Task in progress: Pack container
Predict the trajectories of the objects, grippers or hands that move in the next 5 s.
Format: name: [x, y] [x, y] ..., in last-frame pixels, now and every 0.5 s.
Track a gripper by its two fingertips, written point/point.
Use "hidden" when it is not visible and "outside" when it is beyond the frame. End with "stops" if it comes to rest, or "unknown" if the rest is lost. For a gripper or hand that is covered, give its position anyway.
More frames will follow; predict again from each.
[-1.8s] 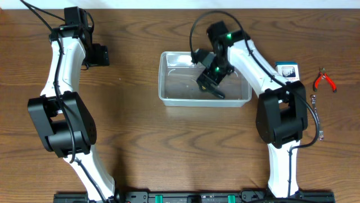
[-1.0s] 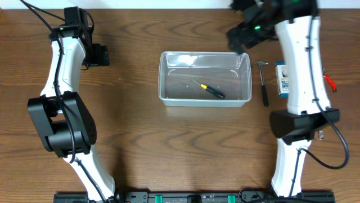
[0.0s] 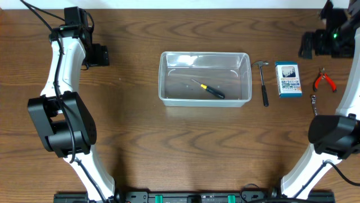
robot's right gripper: [299, 56]/[331, 56] [306, 68]/[336, 65] [296, 86]/[323, 86] [307, 89]/[337, 86] [307, 100]/[335, 100] [312, 98]/[341, 97] [308, 102]/[335, 100] [308, 101]/[335, 100] [305, 104]/[332, 103] [307, 107]/[334, 108] [304, 110]/[329, 111]

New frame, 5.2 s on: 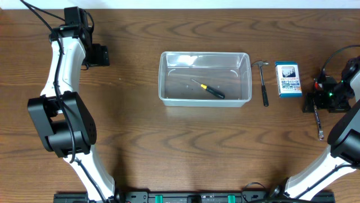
robot's right gripper: [304, 110]/[330, 111] [306, 113]/[332, 113] [307, 114]/[333, 114] [305, 117]/[331, 117] [304, 119]/[330, 119] [306, 119]/[331, 119] [308, 120]/[329, 119] [311, 119]/[326, 119] [315, 119]/[323, 119] [316, 119]/[321, 119] [318, 119]/[320, 119]

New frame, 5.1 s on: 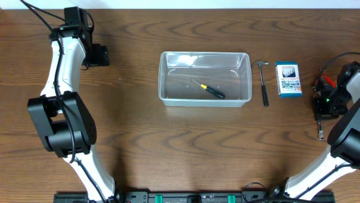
silver wrench: [318, 117] [316, 109] [313, 64] [261, 54] [218, 46] [212, 53] [206, 69] [206, 78] [206, 87] [203, 92] [203, 93]
robot's right gripper: [318, 119]/[320, 119] [316, 113]/[317, 113] [310, 66]/[311, 65] [239, 36]/[240, 35] [211, 46]/[212, 45] [207, 59]/[208, 58] [206, 72]/[206, 71] [205, 78]/[206, 77] [208, 87]/[208, 86] [205, 89]/[209, 80] [201, 71]/[215, 51]

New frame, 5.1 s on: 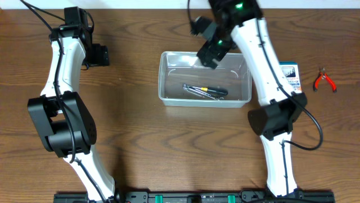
robot's right gripper: [205, 64]/[222, 44] [242, 34]/[272, 22] [275, 43]/[311, 36] [282, 54]/[314, 51] [271, 69]/[299, 66] [271, 69]/[298, 67] [299, 72]/[329, 77] [305, 66]/[330, 81] [307, 60]/[326, 79] [313, 69]/[328, 91] [310, 75]/[325, 97]

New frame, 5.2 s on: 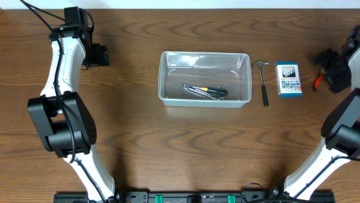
robot's right gripper: [317, 64]/[332, 86] [314, 66]/[328, 87] [318, 60]/[332, 82] [316, 62]/[333, 82] [315, 66]/[332, 85] [313, 70]/[330, 88] [314, 71]/[331, 90] [314, 72]/[331, 90] [314, 74]/[331, 92] [316, 73]/[332, 90] [311, 75]/[327, 92]

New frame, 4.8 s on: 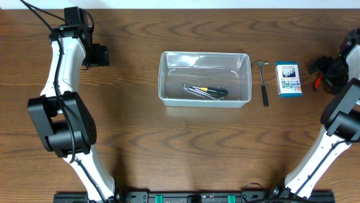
red-handled pliers: [325, 81] [325, 81] [325, 81] [325, 81] [327, 73] [309, 43] [265, 27] [241, 47] [216, 68] [209, 79] [209, 82]
robot's right gripper: [313, 74]/[329, 92] [311, 75]/[327, 92] [315, 78]/[323, 87] [318, 79]/[321, 82] [319, 79]/[320, 80] [313, 30]/[314, 30] [233, 36]/[234, 36] [207, 55]/[208, 54] [207, 73]/[208, 72] [209, 86]/[209, 85] [208, 84]/[208, 84]

